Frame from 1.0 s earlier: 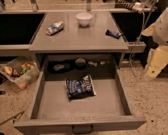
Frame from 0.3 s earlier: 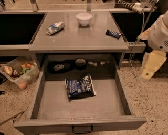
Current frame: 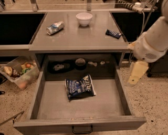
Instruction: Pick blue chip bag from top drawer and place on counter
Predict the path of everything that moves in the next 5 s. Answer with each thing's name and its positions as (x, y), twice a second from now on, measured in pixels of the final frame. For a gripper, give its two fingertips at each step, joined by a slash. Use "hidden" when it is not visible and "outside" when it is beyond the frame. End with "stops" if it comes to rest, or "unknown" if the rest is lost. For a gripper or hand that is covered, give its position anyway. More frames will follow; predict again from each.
blue chip bag: (80, 87) (80, 87) (80, 87) (80, 87) (80, 87) (80, 87) (80, 87) (80, 88) (79, 90) (79, 85) (80, 70)
robot gripper: (130, 84)/(128, 47) (117, 91)/(117, 60) (114, 95)/(113, 66) (103, 99)/(103, 71) (92, 103)/(93, 75) (82, 102)/(84, 75) (75, 102)/(79, 75) (73, 103)/(77, 81) (73, 100)/(76, 88) (75, 95)/(76, 86) (77, 80)/(78, 71)

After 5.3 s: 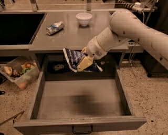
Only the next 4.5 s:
blue chip bag: (81, 61) (80, 53) (79, 36) (80, 20) (77, 20) (72, 23) (73, 29) (73, 34) stops
robot gripper: (78, 70)/(80, 61) (77, 62)/(78, 53) (75, 46)/(77, 36) (75, 30)/(76, 19) (71, 29)/(73, 21) (67, 32)/(69, 24) (68, 37)/(69, 30) (69, 42)/(70, 35) stops

